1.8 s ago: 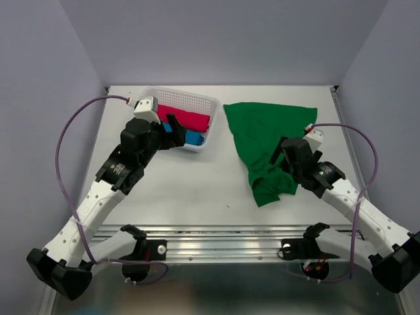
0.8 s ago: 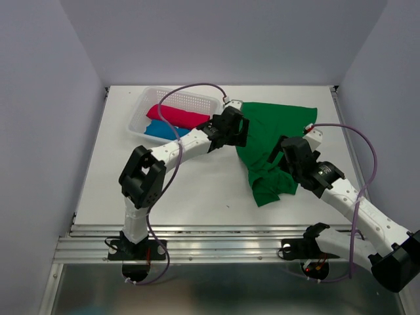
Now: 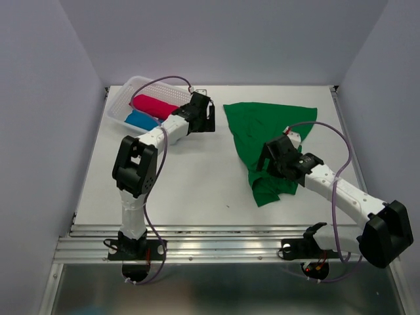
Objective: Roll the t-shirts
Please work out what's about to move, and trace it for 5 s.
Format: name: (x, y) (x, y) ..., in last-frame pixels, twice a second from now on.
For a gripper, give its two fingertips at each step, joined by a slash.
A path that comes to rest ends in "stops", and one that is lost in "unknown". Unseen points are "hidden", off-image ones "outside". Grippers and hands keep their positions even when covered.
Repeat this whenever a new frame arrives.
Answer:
green t-shirt: (269, 143) (268, 144) (268, 145) (268, 146) (269, 147) (271, 145) (280, 135) (280, 135) (271, 141) (260, 148) (260, 148)
robot's left gripper: (192, 129)/(211, 129) (201, 119)/(221, 119) (194, 113)/(215, 113) (202, 126)/(222, 126) (203, 127)/(224, 127) (207, 136)/(228, 138) (208, 140)/(229, 142) (204, 137)/(226, 139) (202, 139)/(224, 140) (202, 150)/(223, 150) (194, 172)/(212, 165)
robot's right gripper: (260, 166)/(282, 172) (254, 176)/(268, 179) (245, 174)/(245, 174) (262, 182)/(276, 187) (282, 170)/(293, 179) (284, 176)/(284, 176) (303, 137)/(311, 144) (258, 127)/(267, 132) (239, 139)/(248, 144) (248, 159)/(262, 164) (267, 157)/(285, 164)

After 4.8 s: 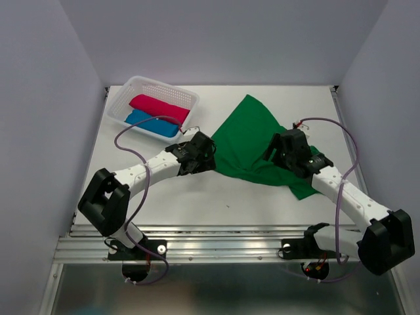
green t-shirt: (260, 148) (260, 148) (260, 148) (259, 148) (251, 148) (248, 149) (248, 150) (249, 150) (250, 147) (248, 146) (245, 146)
robot's left gripper: (192, 170)/(211, 166) (197, 177)/(213, 170) (201, 171)/(215, 164) (205, 164)/(205, 164) (194, 156)/(194, 156) (192, 163)/(192, 163) (193, 163)/(193, 163) (194, 162)/(194, 162) (212, 106)/(212, 106) (194, 123)/(194, 123) (196, 165)/(196, 165)
robot's right gripper: (265, 153)/(281, 160) (273, 158)/(293, 167) (276, 162)/(296, 171) (274, 167)/(295, 177) (274, 186)/(293, 199) (280, 178)/(297, 193) (291, 184)/(304, 198) (294, 191)/(294, 191) (316, 93)/(316, 93) (311, 142)/(311, 142) (298, 171)/(306, 182)

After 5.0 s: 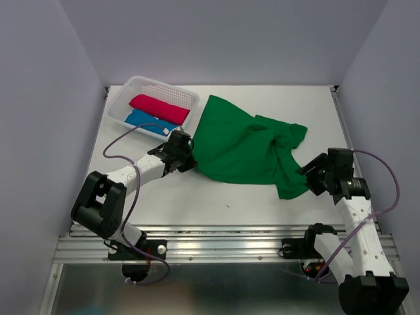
green t-shirt: (245, 146) (245, 145) (243, 144) (243, 144) (242, 139) (256, 129) (266, 120) (256, 135) (245, 160) (251, 165) (256, 170)
robot's left gripper: (196, 165)/(196, 165) (190, 164)/(190, 164) (184, 159)/(184, 159) (183, 159)/(183, 159) (185, 150)/(185, 150) (190, 94)/(190, 94) (181, 49)/(181, 49) (126, 39)/(126, 39) (186, 51)/(186, 51) (218, 106)/(218, 106) (225, 102)/(225, 102)
robot's right gripper: (298, 171)/(306, 182) (296, 182)/(304, 192) (295, 186)/(303, 195) (294, 182)/(301, 190) (303, 171)/(303, 171) (338, 114)/(338, 114) (418, 72)/(418, 72) outside (418, 113)/(418, 113) (356, 138)/(356, 138) (343, 139)/(343, 139)

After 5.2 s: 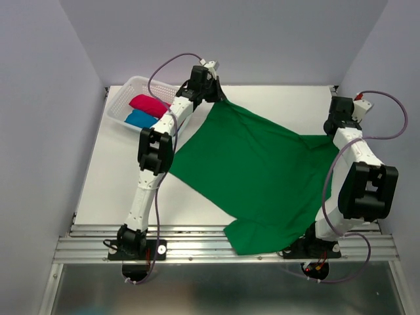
green t-shirt: (259, 173) (257, 173) (256, 174) (254, 175) (252, 176) (250, 177) (250, 178) stops
robot's left gripper: (224, 97)/(224, 97) (220, 99)/(220, 99) (218, 104)/(218, 104) (216, 105)/(216, 105) (213, 103)/(213, 103) (211, 110)/(211, 110) (210, 112)/(210, 112) (207, 116)/(207, 116) (202, 123)/(213, 121) (212, 116)/(226, 116) (216, 131)/(226, 131)
robot's right gripper: (345, 134)/(345, 134) (342, 125)/(342, 125) (338, 135)/(338, 135) (329, 157)/(329, 157) (322, 167)/(322, 167) (320, 173)/(320, 173) (320, 172)/(320, 172) (320, 173)/(320, 173) (313, 184)/(313, 185) (310, 185)/(317, 193) (292, 185)/(302, 192)

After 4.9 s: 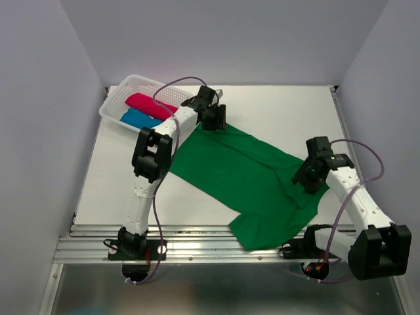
green t-shirt: (248, 180) (248, 180) (248, 180) (248, 180) (248, 180) (248, 180) (248, 180) (248, 180) (255, 177) (263, 171) (269, 163)
robot's left gripper: (216, 130)/(226, 130) (215, 132)/(225, 132) (215, 132)/(226, 132) (216, 132)/(226, 132) (215, 132)/(225, 131) (214, 131)/(225, 131) (215, 129)/(226, 129) (215, 128)/(226, 128) (211, 127)/(222, 126) (213, 123)/(223, 122) (215, 113)/(226, 113)
robot's right gripper: (296, 184)/(305, 190) (288, 190)/(297, 194) (291, 194)/(291, 194) (289, 188)/(289, 188) (286, 194)/(286, 194) (277, 198)/(285, 201) (310, 177)/(313, 179) (319, 187)/(320, 188) (324, 184)/(324, 184) (331, 164)/(331, 165) (323, 140)/(327, 143)

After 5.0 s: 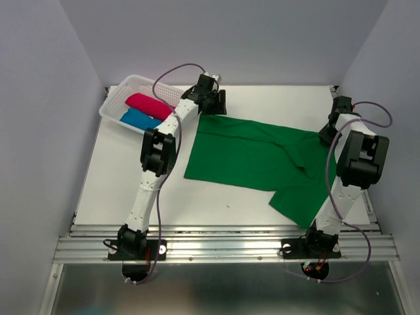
robot's left gripper: (215, 114)/(226, 113) (206, 111)/(219, 111) (196, 138)/(209, 138) (197, 133)/(210, 133) (196, 133)/(209, 133) (198, 132)/(211, 132) (200, 131)/(213, 131) stops
robot's right gripper: (324, 141)/(327, 144) (316, 140)/(322, 146) (291, 164)/(301, 173) (292, 158)/(301, 167) (292, 163)/(302, 174) (292, 158)/(302, 169) (290, 150)/(299, 160) (288, 148)/(296, 156) (294, 155)/(294, 155) (292, 152)/(294, 154) (311, 151)/(316, 157)

